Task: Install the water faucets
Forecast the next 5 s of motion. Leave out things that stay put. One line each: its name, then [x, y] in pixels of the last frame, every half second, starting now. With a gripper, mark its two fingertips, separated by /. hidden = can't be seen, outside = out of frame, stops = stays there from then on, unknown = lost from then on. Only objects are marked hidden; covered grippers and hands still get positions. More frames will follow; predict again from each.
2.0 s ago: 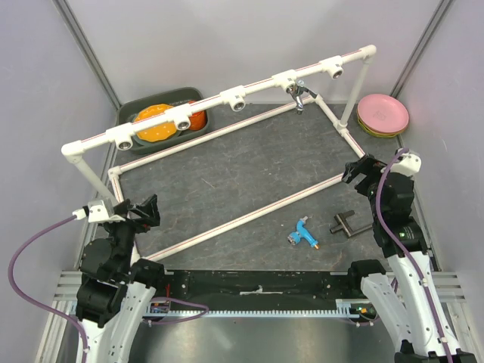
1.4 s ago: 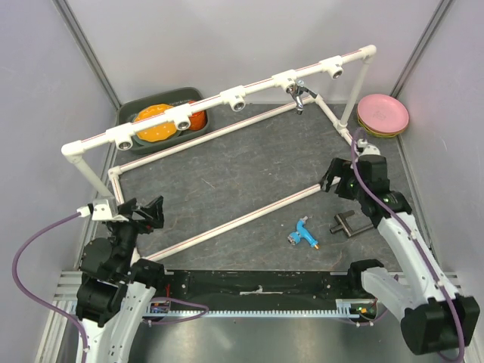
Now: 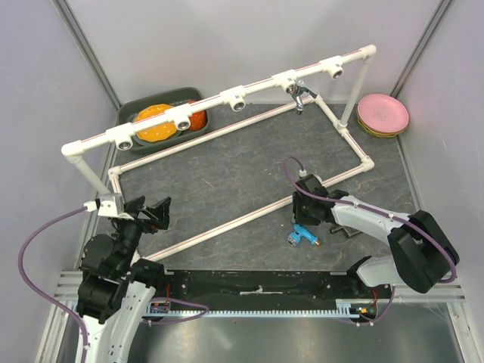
blue faucet: [302, 234] [301, 232] [293, 211] [291, 199] [292, 198] [292, 198] [291, 199] [287, 202] [282, 207] [287, 216] [292, 220]
robot's left gripper: [146, 196]/[169, 196] [175, 193]/[194, 198] [203, 192]/[217, 198] [257, 206]/[273, 223] [274, 200]/[288, 218] [283, 197]/[296, 212] [289, 197]/[296, 206] [283, 199]/[289, 208] [277, 202]/[281, 214] [281, 212]/[281, 225] [287, 216]/[285, 230]
robot's right gripper: [292, 223]/[301, 223] [292, 218]/[298, 219] [292, 195]/[297, 197] [294, 184]/[297, 186] [297, 182]/[300, 184] [297, 183]/[300, 185] [298, 183]/[301, 185] [296, 183]/[311, 186] [306, 197]/[327, 180] [304, 228]/[314, 197] [299, 235]/[303, 205]

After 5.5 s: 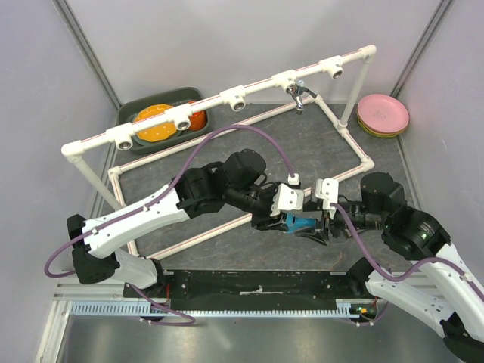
blue faucet: [296, 224] [297, 222] [296, 219] [296, 191] [270, 171] [257, 161] [254, 151] [252, 144] [250, 138] [245, 137] [241, 136]
robot's left gripper: [291, 217]/[289, 230] [293, 216]/[291, 229] [288, 202]/[287, 225] [217, 147]/[238, 171] [168, 120]/[196, 129] [145, 99]/[177, 98] [140, 108]/[166, 103] [129, 115]/[160, 123] [136, 116]/[165, 135] [148, 114]/[165, 130] [148, 115]/[159, 125]
robot's right gripper: [295, 233]/[297, 211] [294, 230]/[295, 219] [293, 225]/[294, 218] [292, 198]/[296, 192] [267, 177]/[271, 171] [248, 165]/[254, 160] [246, 153]/[252, 150] [242, 145]/[249, 141] [244, 138]/[251, 135] [247, 132]/[255, 129] [236, 133]/[243, 130]

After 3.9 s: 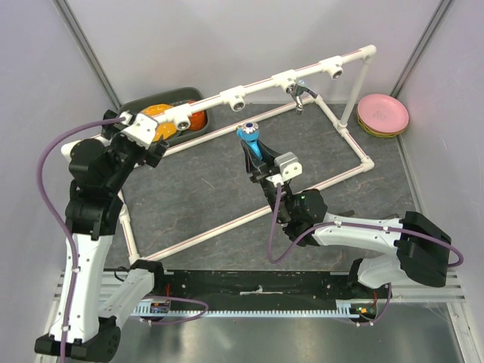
blue faucet: [250, 138] [246, 137] [242, 136] [238, 135] [240, 132] [247, 124] [247, 120] [248, 117] [296, 109] [269, 133] [247, 152]
robot's left gripper: [132, 116]/[162, 134] [148, 114]/[168, 134] [148, 115]/[159, 124] [148, 114]/[158, 124] [148, 114]/[158, 123] [148, 114]/[158, 123] [149, 114]/[159, 123] [150, 115]/[160, 124] [152, 117]/[173, 135] [178, 133]/[197, 159] [222, 151]/[232, 179]
robot's right gripper: [243, 140]/[251, 136] [247, 132]/[254, 129] [239, 132]/[246, 129] [234, 137]/[241, 134] [235, 135]/[242, 132] [241, 127]/[248, 125] [243, 118]/[251, 116] [241, 118]/[249, 116] [289, 111]/[296, 109] [262, 138]/[268, 134] [241, 157]/[245, 154]

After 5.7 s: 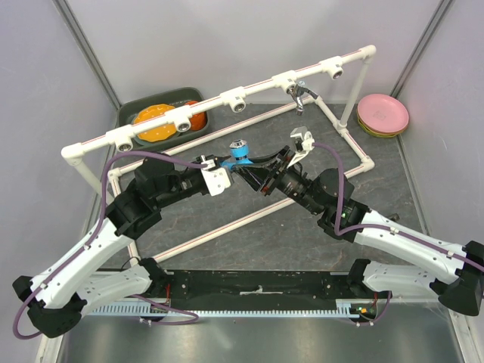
blue faucet: [238, 160] [237, 163] [241, 171] [242, 172] [255, 163] [272, 149] [271, 143] [258, 139] [259, 132] [255, 129] [251, 126]
robot's left gripper: [233, 159]/[236, 167] [230, 162]/[233, 171] [229, 168]/[231, 177] [229, 170]/[231, 179] [208, 141]/[222, 166] [154, 125]/[179, 142] [135, 121]/[160, 136] [142, 123]/[152, 129] stops
robot's right gripper: [233, 166]/[237, 163] [230, 166]/[238, 159] [235, 167]/[243, 160] [234, 173]/[237, 170] [249, 162]/[255, 156] [262, 150]/[271, 144] [267, 139]/[276, 134] [251, 139]/[261, 134] [251, 132]/[262, 129] [246, 125]/[258, 123] [246, 122]/[258, 120]

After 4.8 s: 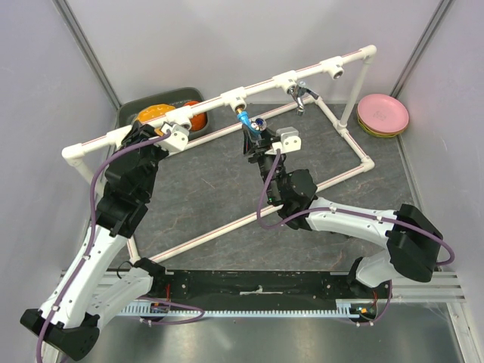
blue faucet: [252, 126] [251, 124] [250, 123] [248, 119] [245, 119] [248, 119] [250, 120] [252, 123] stops
robot's left gripper: [143, 123]/[154, 129] [143, 123]/[154, 129] [142, 123]/[153, 129] [143, 123]/[153, 129] [142, 123]/[153, 129] [143, 123]/[153, 130] [144, 125]/[154, 130] [146, 126]/[153, 130] [149, 127]/[154, 130] [154, 133]/[159, 136] [156, 137]/[161, 140]
robot's right gripper: [245, 124]/[256, 122] [246, 119]/[258, 117] [244, 120]/[256, 118] [242, 116]/[255, 113] [239, 117]/[251, 113] [240, 116]/[253, 114] [245, 116]/[254, 118] [248, 115]/[254, 119] [250, 116]/[252, 121] [250, 117]/[252, 127] [243, 119]/[252, 132]

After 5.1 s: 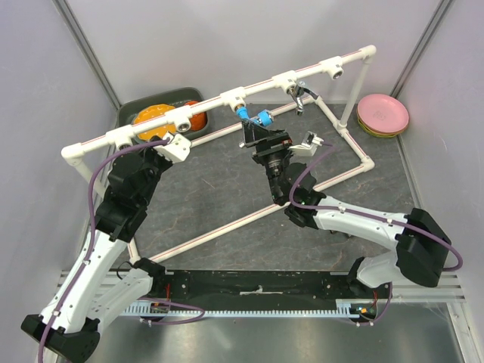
robot's right gripper: [244, 120]/[254, 132] [255, 133]/[275, 135] [269, 153]/[292, 128] [264, 146]/[267, 122] [261, 132]/[258, 116] [258, 121]/[258, 121] [260, 134]/[260, 127] [268, 142]/[272, 120] [272, 139]/[274, 116] [263, 136]/[256, 115] [262, 126]/[256, 106]

